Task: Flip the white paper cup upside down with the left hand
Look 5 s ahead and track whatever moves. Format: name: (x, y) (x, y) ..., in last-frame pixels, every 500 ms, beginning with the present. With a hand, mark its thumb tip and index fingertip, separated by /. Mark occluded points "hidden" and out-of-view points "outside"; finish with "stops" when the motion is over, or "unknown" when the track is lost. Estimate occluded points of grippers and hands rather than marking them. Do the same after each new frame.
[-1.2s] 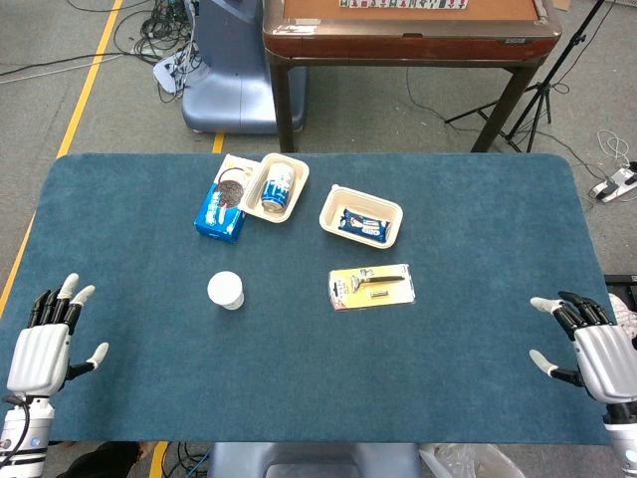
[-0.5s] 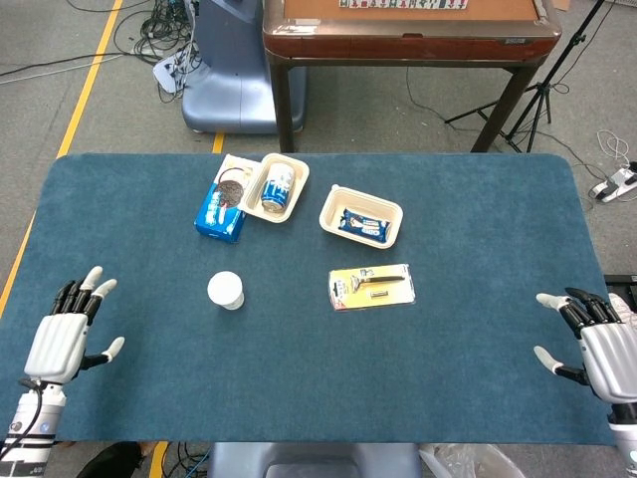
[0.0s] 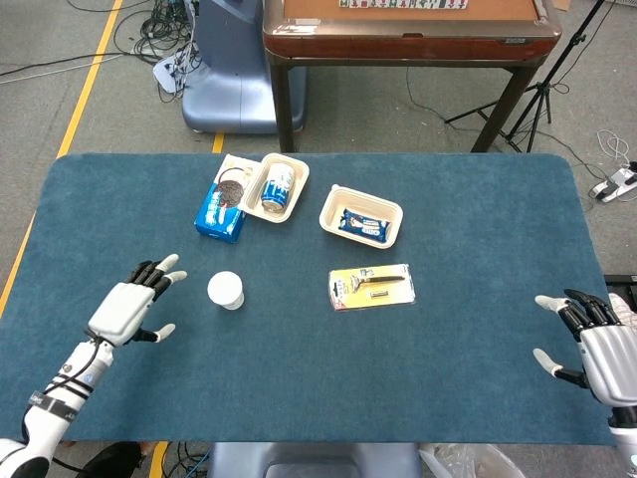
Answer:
white paper cup: (227, 291) (227, 291) (227, 291) (227, 291) (229, 289) (236, 285) (238, 283) (227, 284) (221, 284) stops
left robot hand: (173, 326)/(185, 274) (207, 316)/(225, 266) (219, 311)/(237, 265) (219, 308)/(234, 268) (222, 304)/(234, 267) (230, 299)/(237, 265) (231, 297)/(237, 264) (219, 297)/(230, 259) (219, 298)/(235, 253) (225, 303)/(240, 262) (228, 301)/(238, 266)
right robot hand: (535, 351)/(536, 299) (539, 353)/(541, 301) (544, 354)/(546, 302) (545, 354)/(548, 302) (546, 354)/(550, 302) (547, 354)/(551, 302) (549, 354)/(553, 302) (550, 354)/(553, 302) (551, 355)/(554, 303) (554, 355)/(558, 304) (555, 356)/(560, 304)

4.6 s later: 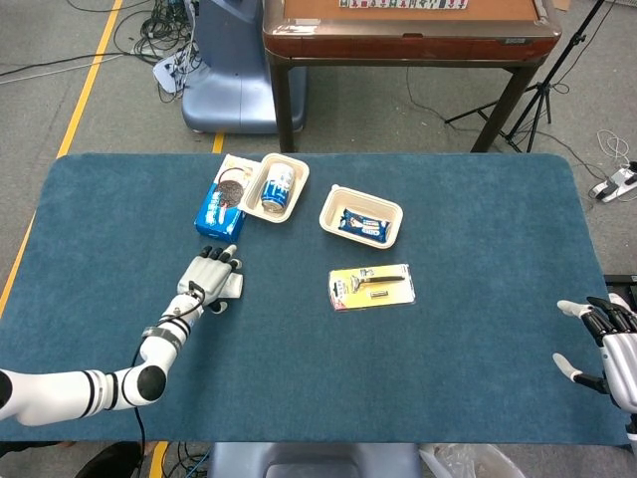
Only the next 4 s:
white paper cup: (221, 284) (221, 284) (228, 280) (237, 276) (231, 281) (217, 287) stops
left robot hand: (226, 304)/(241, 264) (228, 300)/(238, 267) (236, 295)/(243, 263) (244, 288)/(248, 259) (237, 293)/(240, 262) (227, 295)/(224, 246) (207, 291)/(205, 236) (152, 295)/(145, 242) (111, 335)/(99, 280)
right robot hand: (554, 356)/(558, 304) (555, 356)/(560, 304) (558, 356)/(563, 305) (555, 356)/(560, 304) (555, 356)/(560, 304) (555, 356)/(559, 303) (554, 355)/(558, 302) (543, 354)/(544, 301) (527, 356)/(526, 304)

